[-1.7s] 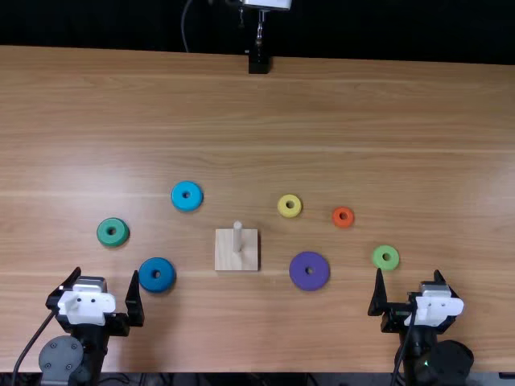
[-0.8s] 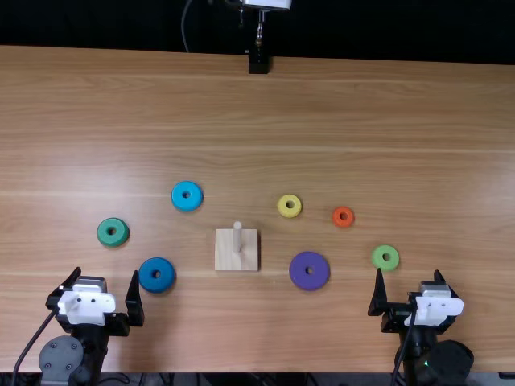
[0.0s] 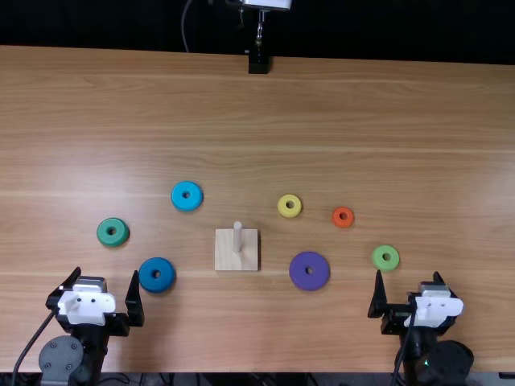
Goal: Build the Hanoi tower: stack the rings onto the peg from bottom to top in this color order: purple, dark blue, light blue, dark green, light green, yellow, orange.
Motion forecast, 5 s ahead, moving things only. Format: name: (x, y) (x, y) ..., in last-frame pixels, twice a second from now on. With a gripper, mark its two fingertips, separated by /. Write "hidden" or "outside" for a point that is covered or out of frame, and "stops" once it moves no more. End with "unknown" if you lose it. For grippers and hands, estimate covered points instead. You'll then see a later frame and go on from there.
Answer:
robot's right gripper: (379, 271)/(434, 271) (393, 266)/(453, 267) (363, 243)/(423, 227) (299, 247)/(348, 221) (293, 265)/(338, 248) (290, 272)/(334, 256) (290, 274)/(334, 260) (284, 281)/(326, 265) (283, 277)/(325, 262) (284, 273)/(323, 259) (285, 274)/(320, 261)

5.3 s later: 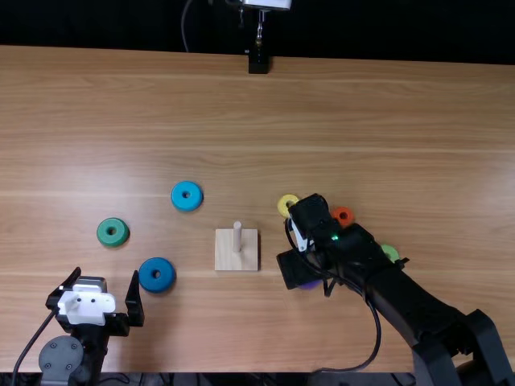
purple ring: (309, 269) (307, 249) hidden (260, 209) (250, 216) hidden hidden hidden hidden hidden hidden
robot's right gripper: (283, 270)/(318, 257) (277, 239)/(315, 224) (251, 215)/(292, 194) (230, 225)/(270, 197) (224, 228)/(262, 201) (219, 228)/(256, 202) (212, 231)/(248, 205) stops

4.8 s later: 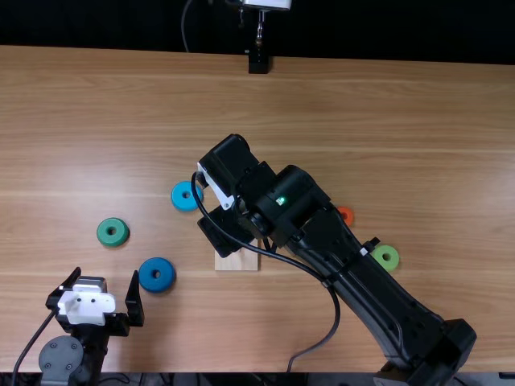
robot's right gripper: (210, 233)/(246, 205) (211, 235)/(247, 207) (211, 235)/(247, 206) (213, 234)/(248, 206) (212, 235)/(251, 204) (209, 234)/(252, 200) (244, 169)/(292, 147) (346, 143)/(405, 135) (400, 204)/(462, 206) (389, 250)/(447, 252) (375, 265)/(427, 266)

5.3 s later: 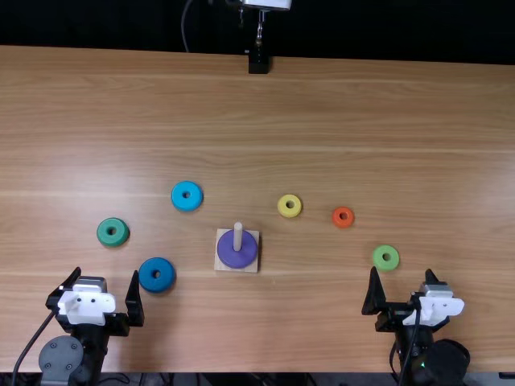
robot's left gripper: (84, 270)/(137, 273) (84, 270)/(137, 273) (84, 270)/(137, 273) (84, 270)/(137, 273) (83, 270)/(137, 274) (72, 243)/(130, 247) (59, 217)/(122, 221) (56, 214)/(120, 215) (87, 210)/(145, 215) (119, 231)/(169, 240) (132, 262)/(179, 275)

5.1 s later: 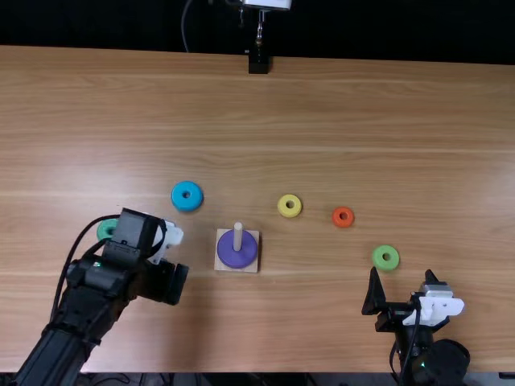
robot's left gripper: (131, 264)/(178, 279) (123, 261)/(169, 279) (124, 266)/(169, 284) (129, 263)/(174, 281) (132, 262)/(176, 280) (132, 264)/(176, 283) (135, 266)/(172, 281) (138, 267)/(170, 280) (142, 242)/(177, 254) (136, 215)/(176, 228) (156, 206)/(199, 220)

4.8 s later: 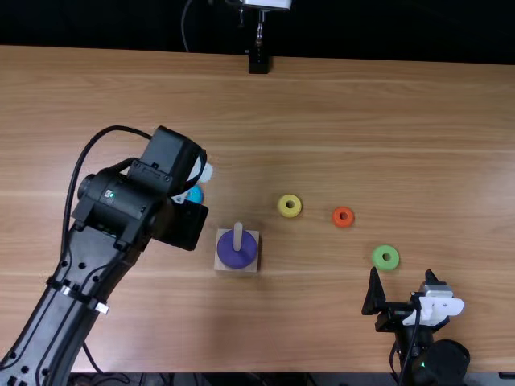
dark blue ring: hidden hidden hidden hidden (236, 223) (237, 224) (237, 231) (237, 246) stops
robot's left gripper: (149, 210)/(190, 224) (179, 210)/(220, 226) (201, 211)/(240, 228) (212, 210)/(251, 227) (215, 212)/(254, 229) (218, 214)/(256, 231) (217, 214)/(256, 232) (220, 219)/(268, 240) (215, 210)/(267, 231) (166, 172)/(222, 181) (169, 176)/(219, 182)

